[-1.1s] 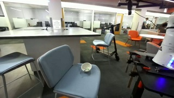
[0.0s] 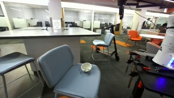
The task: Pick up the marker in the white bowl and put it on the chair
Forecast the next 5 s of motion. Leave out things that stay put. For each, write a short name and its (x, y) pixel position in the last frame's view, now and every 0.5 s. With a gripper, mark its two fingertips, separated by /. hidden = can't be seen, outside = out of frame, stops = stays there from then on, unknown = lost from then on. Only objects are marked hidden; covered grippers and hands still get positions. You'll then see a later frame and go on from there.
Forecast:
gripper: (122, 18)/(121, 19) (111, 28)/(107, 29) (98, 41)/(91, 41) (90, 53)/(82, 53) (90, 60)/(82, 60) (90, 63)/(83, 63) (90, 67)/(85, 66) (90, 69)/(84, 68) (89, 69)/(84, 69) (87, 69)/(84, 69) (87, 69)/(85, 69)

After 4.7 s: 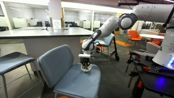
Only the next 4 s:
green and white marker: (86, 70) (86, 70) (84, 67) (82, 68) (83, 75) (84, 82) (85, 85) (87, 87) (90, 88)
gripper: (87, 69)/(85, 69) (87, 69)/(85, 69) (84, 66)/(83, 66) (82, 68)/(81, 67) (84, 75)/(82, 75) (85, 82)/(83, 82) (86, 82)/(85, 83) (88, 83)/(83, 83) (90, 81)/(81, 82)

